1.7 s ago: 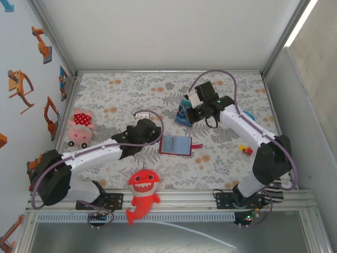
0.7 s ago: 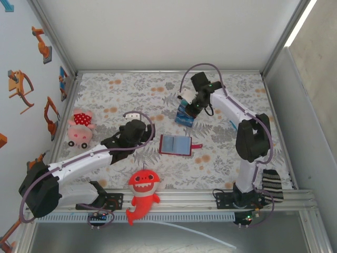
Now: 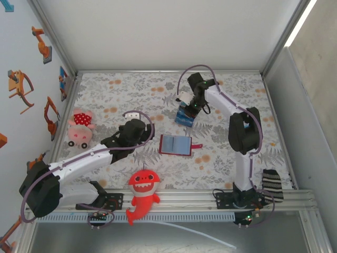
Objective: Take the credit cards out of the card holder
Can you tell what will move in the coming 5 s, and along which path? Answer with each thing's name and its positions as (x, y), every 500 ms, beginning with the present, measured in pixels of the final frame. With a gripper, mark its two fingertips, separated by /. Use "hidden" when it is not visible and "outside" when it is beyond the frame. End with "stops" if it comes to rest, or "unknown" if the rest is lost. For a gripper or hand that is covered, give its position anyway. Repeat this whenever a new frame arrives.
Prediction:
robot's left gripper: (131, 125)/(150, 125) (131, 125)/(150, 125) (131, 125)/(150, 125) (123, 126)/(142, 124) (109, 132)/(126, 125) (102, 135)/(119, 126) (102, 136)/(119, 127) (102, 136)/(119, 127) (102, 136)/(119, 127) (106, 133)/(124, 125) (113, 128)/(131, 122)
robot's right gripper: (188, 115)/(188, 115) (187, 116)/(188, 115) (186, 116)/(189, 113) (183, 116)/(190, 112) (168, 138)/(177, 134) (162, 148)/(170, 145) (160, 148)/(169, 144) (161, 149)/(170, 146) (163, 148)/(169, 146) (167, 147)/(169, 146) (169, 145)/(175, 143)

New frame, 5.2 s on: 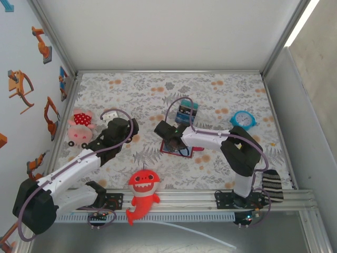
robot's left gripper: (114, 127)/(132, 122) (120, 126)/(138, 123) (129, 125)/(147, 126) (131, 126)/(149, 126) (140, 132)/(158, 136) (148, 135)/(164, 141) (148, 137)/(164, 143) stops
robot's right gripper: (172, 146)/(178, 144) (179, 147)/(186, 145) (184, 147)/(190, 146) (186, 143)/(193, 141) (192, 142)/(194, 142) (184, 143)/(185, 144) (181, 143)/(182, 143) (177, 144)/(180, 145) (175, 143)/(177, 144) (175, 145)/(178, 145) (174, 145)/(179, 146)

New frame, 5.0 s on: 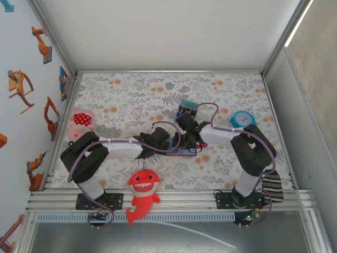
robot's left gripper: (148, 137)/(164, 144) (148, 137)/(164, 144) (146, 137)/(162, 144) (146, 136)/(162, 144) (146, 136)/(162, 144) (146, 136)/(162, 144) (146, 136)/(162, 144) (146, 136)/(162, 144) (146, 136)/(162, 144) (147, 135)/(163, 143) (153, 131)/(169, 139)
robot's right gripper: (174, 145)/(179, 146) (174, 145)/(178, 146) (174, 145)/(176, 145) (175, 145)/(176, 145) (176, 144)/(176, 144) (177, 143)/(177, 143) (176, 143)/(176, 143) (178, 142)/(178, 142) (180, 143)/(180, 143) stops

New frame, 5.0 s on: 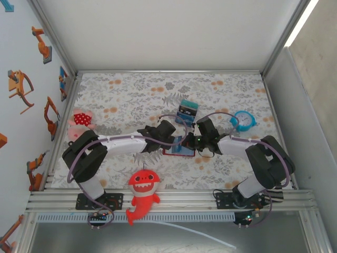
blue credit card: (177, 144) (177, 144) (176, 143) (178, 143) (182, 139) (188, 133) (186, 116) (185, 113) (184, 114) stops
robot's left gripper: (152, 131)/(168, 139) (155, 135)/(170, 144) (155, 135)/(170, 144) (154, 135)/(170, 143) (151, 135)/(167, 143) (148, 127)/(165, 134) (149, 131)/(166, 137) (147, 134)/(164, 141) (145, 134)/(161, 141) (144, 133)/(161, 139) (143, 128)/(161, 134)
robot's right gripper: (181, 144)/(181, 144) (180, 143)/(181, 143) (178, 142)/(179, 143) (179, 142)/(179, 142) (184, 143)/(184, 143) (190, 132)/(190, 132) (188, 115)/(188, 115) (189, 112)/(189, 112) (187, 113)/(187, 113) stops

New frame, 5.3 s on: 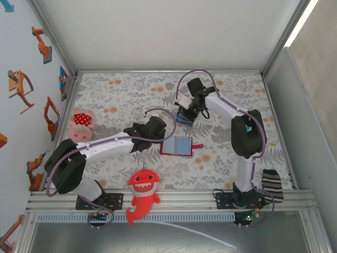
robot's left gripper: (141, 126)/(159, 131) (135, 125)/(153, 129) (123, 122)/(143, 123) (100, 125)/(120, 122) (87, 125)/(107, 120) (87, 124)/(106, 121) (93, 120)/(111, 119) stops
robot's right gripper: (186, 116)/(186, 116) (185, 115)/(186, 113) (190, 110)/(193, 108) (204, 112)/(213, 107) (220, 117)/(240, 114) (228, 128)/(248, 129) (232, 124)/(252, 126) (233, 121)/(252, 124) (231, 119)/(250, 122) (232, 118)/(250, 121) (224, 115)/(242, 115)

